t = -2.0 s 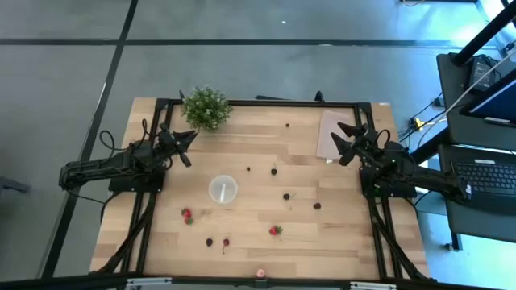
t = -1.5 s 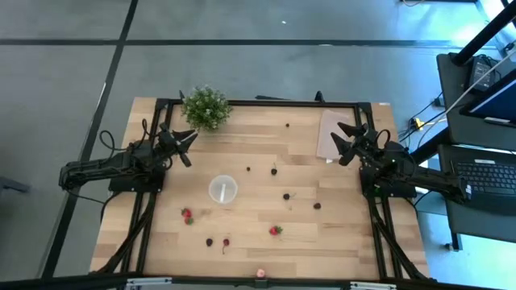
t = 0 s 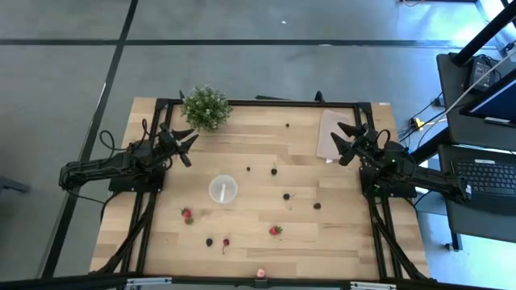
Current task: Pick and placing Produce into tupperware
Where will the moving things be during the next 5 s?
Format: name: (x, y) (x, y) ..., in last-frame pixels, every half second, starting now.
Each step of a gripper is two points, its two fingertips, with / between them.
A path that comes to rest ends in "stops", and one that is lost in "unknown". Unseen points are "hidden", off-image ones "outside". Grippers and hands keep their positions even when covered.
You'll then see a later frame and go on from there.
robot's left gripper: (194, 130)/(197, 135) (194, 131)/(197, 134) (194, 131)/(197, 134) (193, 128)/(200, 138) (188, 123)/(191, 138) (203, 155)/(200, 169) (188, 183)/(183, 194) (191, 186)/(186, 198) (191, 186)/(184, 202) (192, 193)/(184, 208) (195, 201)/(188, 215)

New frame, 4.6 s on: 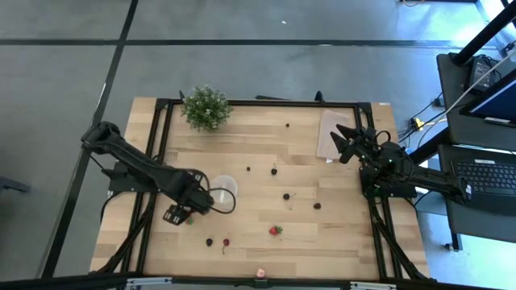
red strawberry: hidden hidden hidden hidden hidden hidden hidden hidden hidden (211, 188) (223, 184)
robot's left gripper: (191, 196)/(183, 210) (194, 202)/(187, 216) (189, 209)/(181, 221) (189, 208)/(182, 219) (189, 209)/(184, 217) (190, 208)/(186, 216) (190, 208)/(188, 215) (197, 194)/(197, 201) (206, 187)/(206, 194) (214, 184)/(214, 192) (224, 182)/(223, 190)

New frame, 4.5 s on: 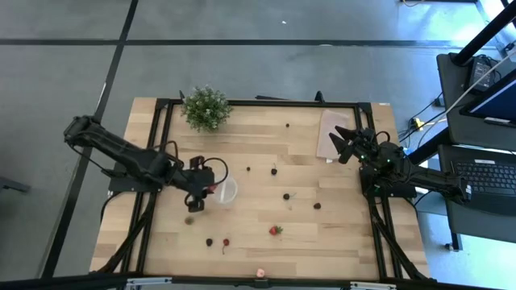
red strawberry: (211, 188) (223, 184) hidden hidden hidden (226, 196) stops
robot's left gripper: (214, 184)/(214, 192) (224, 182)/(223, 190) (224, 189)/(223, 196) (227, 189)/(225, 198) (222, 180)/(220, 191) (207, 177)/(206, 189) (193, 207)/(194, 217) (195, 224)/(194, 232) (195, 221)/(195, 228) stops

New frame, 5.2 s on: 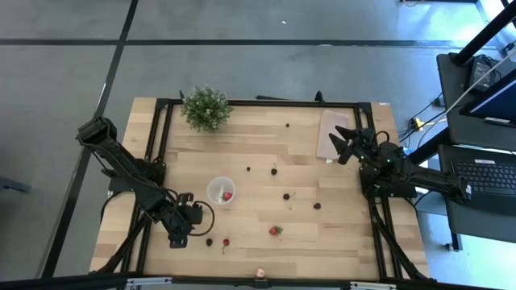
robot's left gripper: (195, 226)/(194, 229) (195, 222)/(193, 235) (190, 215)/(188, 228) (189, 215)/(188, 228) (192, 217)/(191, 229) (188, 216)/(188, 228) (188, 218)/(188, 227) (188, 220)/(188, 226) (191, 219)/(191, 224) (208, 193)/(208, 195) (212, 190)/(212, 192)

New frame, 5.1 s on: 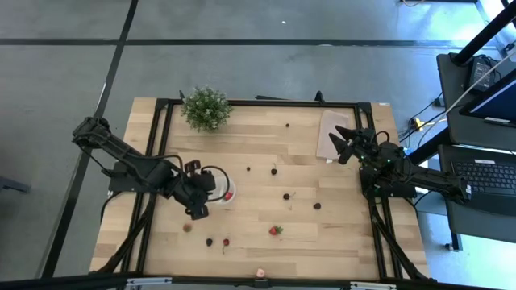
robot's left gripper: (212, 190)/(212, 193) (205, 195)/(207, 209) (183, 207)/(193, 217) (180, 216)/(190, 225) (183, 217)/(193, 227) (183, 221)/(192, 230) (184, 221)/(191, 228) (185, 220)/(192, 227) (186, 221)/(190, 226) stops

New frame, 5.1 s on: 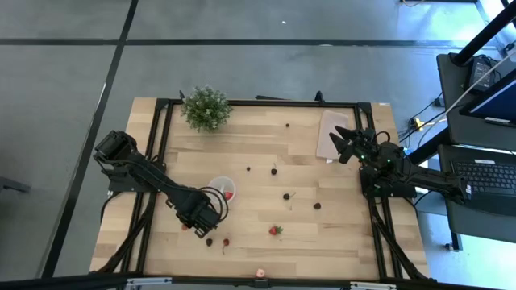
strawberry with green top: (185, 226) hidden hidden hidden hidden hidden hidden (220, 197) stops
robot's left gripper: (189, 223)/(189, 223) (202, 215)/(202, 215) (216, 185)/(216, 185) (221, 187)/(221, 187) (222, 187)/(222, 187) (220, 185)/(223, 189) (226, 196)/(229, 206) (214, 226)/(215, 235) (211, 240)/(212, 248) (210, 238)/(212, 252) (207, 237)/(211, 250)

